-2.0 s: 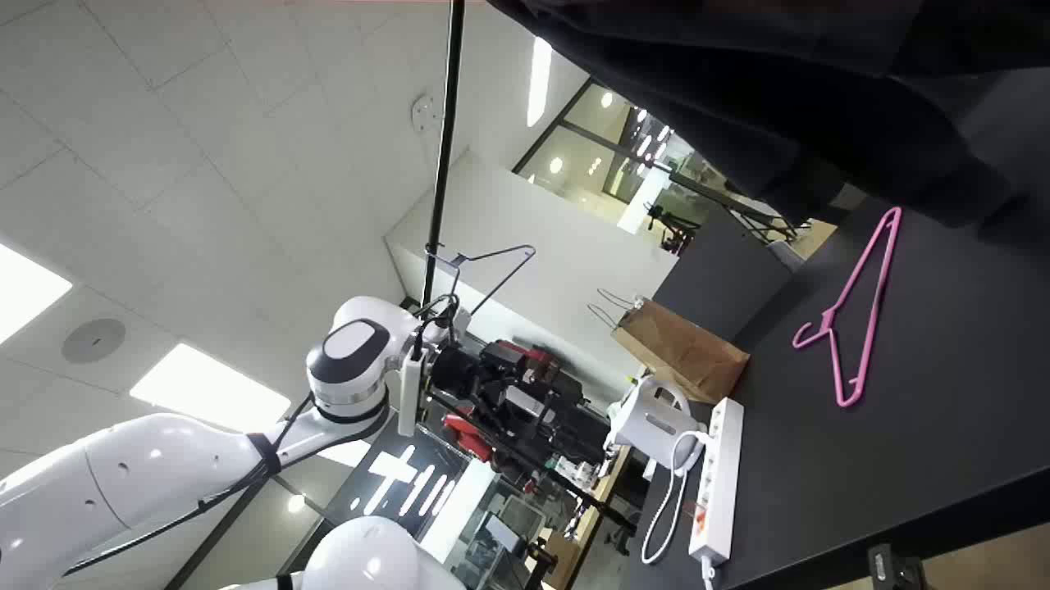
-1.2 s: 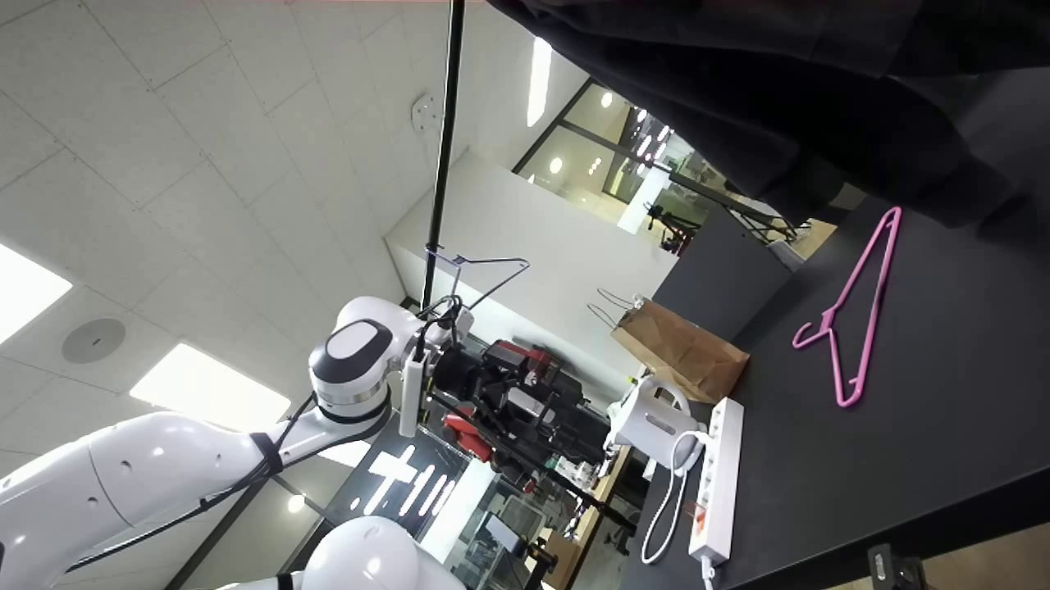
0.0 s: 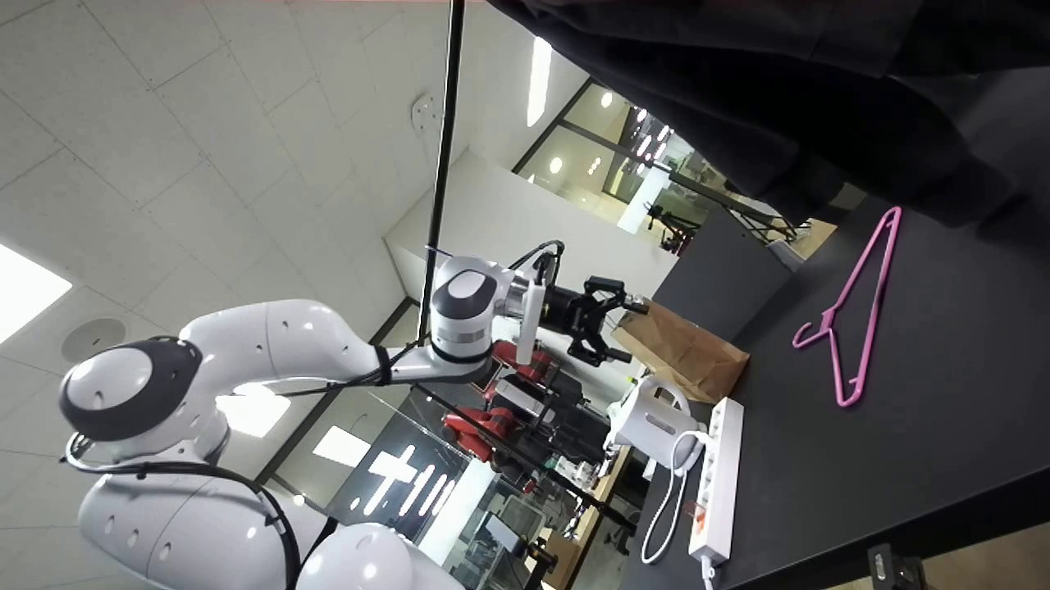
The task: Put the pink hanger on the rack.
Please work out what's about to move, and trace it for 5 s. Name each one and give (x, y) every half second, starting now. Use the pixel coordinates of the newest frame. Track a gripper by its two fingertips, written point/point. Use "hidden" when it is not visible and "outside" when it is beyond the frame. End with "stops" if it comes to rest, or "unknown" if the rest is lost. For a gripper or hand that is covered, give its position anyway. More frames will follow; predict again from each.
pink hanger: (855, 310) (855, 310) (855, 310) (855, 310) (855, 310) (855, 310) (855, 310) (854, 310) (850, 313) (848, 313) (833, 311)
gripper: (648, 310)/(633, 356) (718, 285)/(691, 325) (723, 286)/(696, 326) (734, 289)/(706, 329) (796, 304)/(763, 344) (831, 315)/(795, 354) (836, 321)/(801, 359) (840, 327)/(808, 361) (835, 337)/(821, 352) (832, 340)/(829, 344) (815, 337)/(812, 340)

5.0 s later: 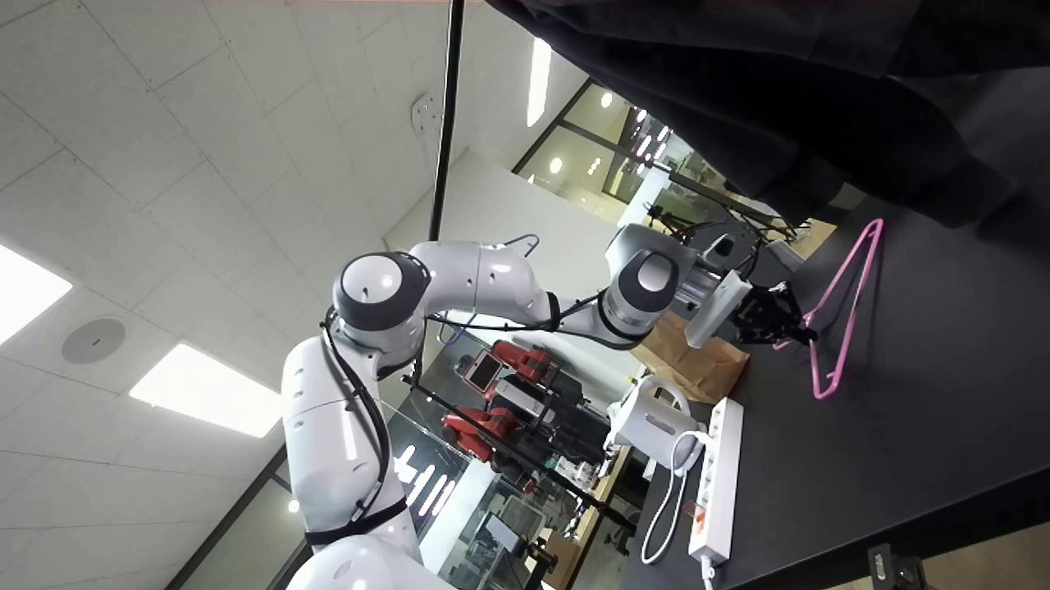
pink hanger: (833, 311) (784, 304) (756, 307) (730, 311) (724, 314) (719, 318) (714, 329) (705, 341) (656, 336) (619, 338) (620, 339)
gripper: (815, 337)/(812, 340) (765, 327)/(762, 330) (727, 322)/(724, 325) (701, 331)/(697, 333) (693, 334)/(689, 336) (693, 334)/(689, 337) (703, 343)/(699, 346) (685, 355)/(680, 358) (634, 343)/(630, 345) (600, 345)/(596, 347) (602, 346)/(597, 348)

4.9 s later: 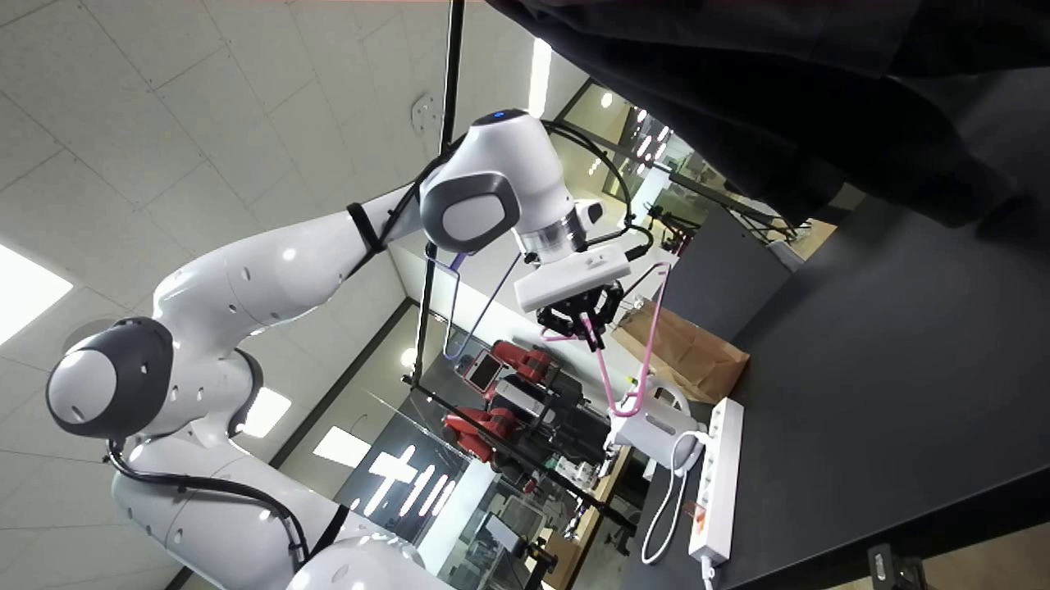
pink hanger: (620, 339) (620, 339) (603, 321) (584, 301) (565, 281) (541, 258) (518, 234) (515, 231) (512, 228) (507, 223) (501, 215)
gripper: (602, 346)/(597, 348) (602, 346)/(597, 348) (596, 337)/(592, 339) (571, 309)/(567, 311) (553, 289)/(549, 291) (529, 266)/(525, 268) (506, 241)/(502, 242) (501, 241)/(497, 242) (501, 241)/(497, 243) (494, 229)/(491, 231) (492, 222)/(488, 224)

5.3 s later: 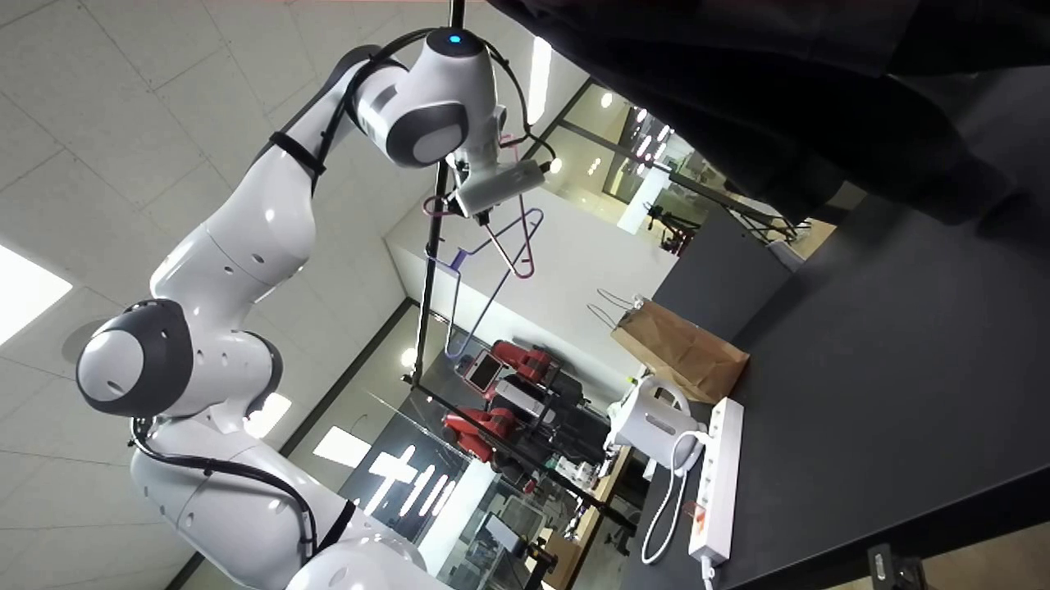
pink hanger: (497, 210) (483, 200) (482, 193) (490, 190) (491, 190) (484, 192) (477, 194) (485, 195) (488, 200) (486, 202) (474, 198)
gripper: (486, 221)/(483, 223) (472, 212)/(468, 214) (474, 205)/(471, 206) (486, 200)/(482, 201) (477, 201)/(473, 202) (467, 202)/(463, 203) (457, 204)/(453, 204) (467, 202)/(463, 201) (475, 203)/(470, 202) (476, 199)/(447, 197) (457, 188)/(408, 186)

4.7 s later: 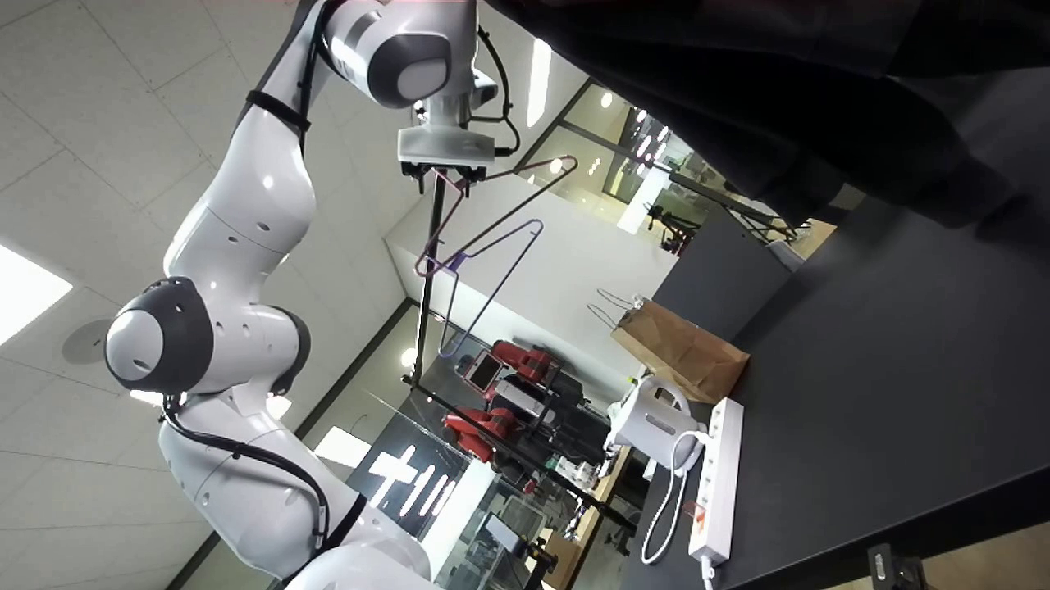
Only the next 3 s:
pink hanger: (482, 202) (467, 195) (466, 195) (484, 193) (493, 189) (497, 185) (500, 182)
gripper: (468, 195)/(427, 192) (451, 183)/(402, 182) (452, 181)/(402, 181) (466, 185)/(417, 184) (486, 189)/(438, 186) (482, 177)/(432, 179) (453, 178)/(402, 184)

